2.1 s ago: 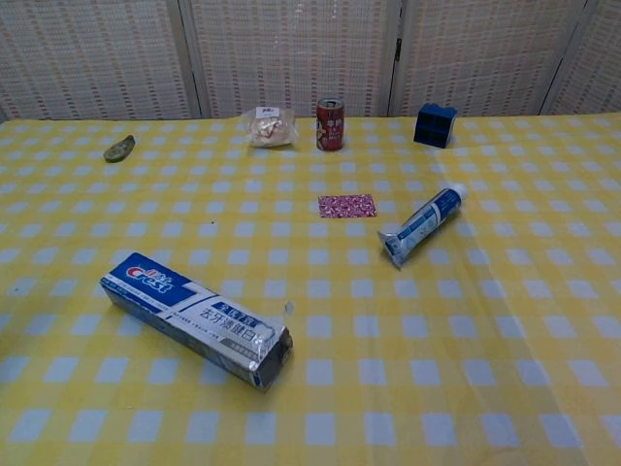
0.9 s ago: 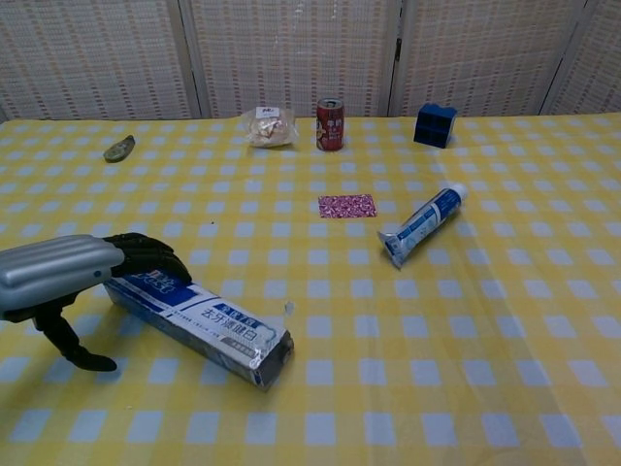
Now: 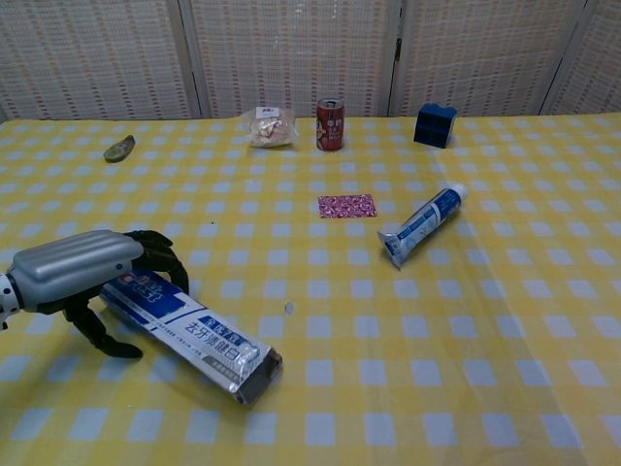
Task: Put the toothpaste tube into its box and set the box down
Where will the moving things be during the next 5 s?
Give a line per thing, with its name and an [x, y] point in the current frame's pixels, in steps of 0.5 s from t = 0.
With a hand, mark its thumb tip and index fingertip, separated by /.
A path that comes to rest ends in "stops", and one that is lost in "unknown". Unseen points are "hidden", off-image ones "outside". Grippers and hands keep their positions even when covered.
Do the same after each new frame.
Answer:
Crest toothpaste box: [187, 334] [177, 316] [158, 290] [138, 265] [121, 239] [109, 222] [101, 215] [94, 211] [94, 205] [111, 193] [137, 172]
blue and white toothpaste tube: [424, 224] [424, 224] [424, 224] [424, 224] [424, 224] [424, 224] [420, 221] [414, 215] [399, 169] [389, 96] [366, 34]
left robot hand: [141, 354]/[185, 294] [148, 342]/[169, 288] [136, 320]/[152, 265] [118, 296]/[131, 241] [103, 271]/[111, 214] [87, 255]/[93, 197] [78, 247]/[82, 191] [73, 242]/[75, 186] [70, 238]/[72, 182] [92, 233]/[92, 175] [126, 218]/[119, 163]
right robot hand: outside outside outside outside [498, 223]/[446, 183] [447, 238]/[403, 203] [428, 237]/[397, 208] [410, 234]/[394, 215] [397, 187]/[394, 154] [394, 131]/[392, 85] outside

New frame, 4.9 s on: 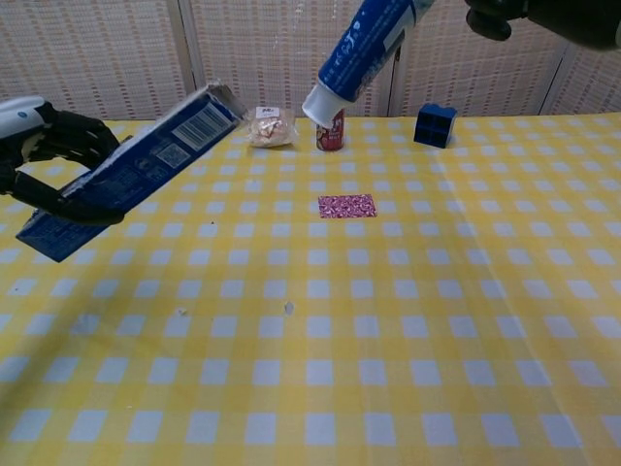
Crest toothpaste box: [133, 172] [155, 171] [163, 168] [164, 164] [172, 169] [179, 157] [182, 131] [173, 100] [160, 77] [151, 69] [153, 76]
blue and white toothpaste tube: [373, 42] [335, 8] [328, 3] [342, 15] [326, 28] [293, 45] [261, 60] hidden hidden hidden hidden
left robot hand: [122, 217]/[115, 162] [145, 221]/[134, 165] [154, 218]/[142, 164] [155, 213]/[143, 160] [163, 219]/[151, 164] [171, 210]/[156, 156] [175, 188]/[155, 135] [167, 161]/[143, 112] [155, 141]/[128, 93] [146, 135]/[118, 84] [146, 143]/[120, 88]
right robot hand: outside outside outside outside outside [352, 4]/[348, 2] [303, 10]/[299, 9] [278, 2]/[262, 14] [276, 0]/[252, 15] outside [429, 94]/[413, 0]

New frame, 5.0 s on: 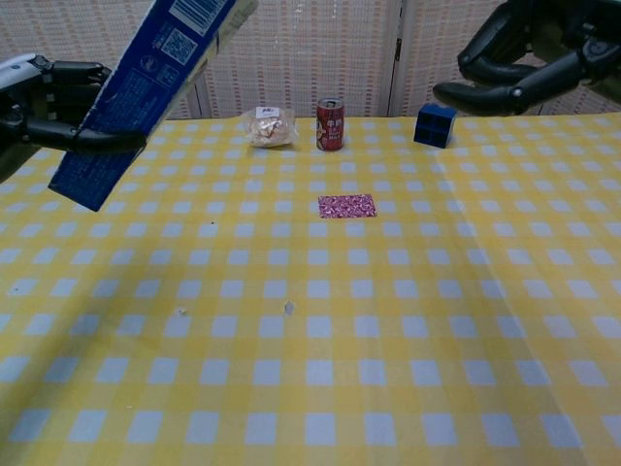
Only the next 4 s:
Crest toothpaste box: [151, 74] [178, 103] [184, 100] [182, 102] [172, 125] [164, 188] [178, 275] [190, 309] [190, 309]
left robot hand: [145, 142]/[118, 86] [164, 164]/[142, 107] [170, 163]/[148, 105] [172, 164]/[150, 101] [162, 179]/[145, 117] [150, 234]/[140, 177] [161, 313]/[164, 247] [161, 332]/[185, 223] [96, 279]/[130, 147]
right robot hand: [435, 91]/[419, 0] [353, 127]/[330, 0] [317, 126]/[310, 0] [283, 157]/[280, 8] [315, 152]/[322, 17] [467, 160]/[454, 39] [618, 222]/[573, 118] [619, 228]/[609, 121] outside

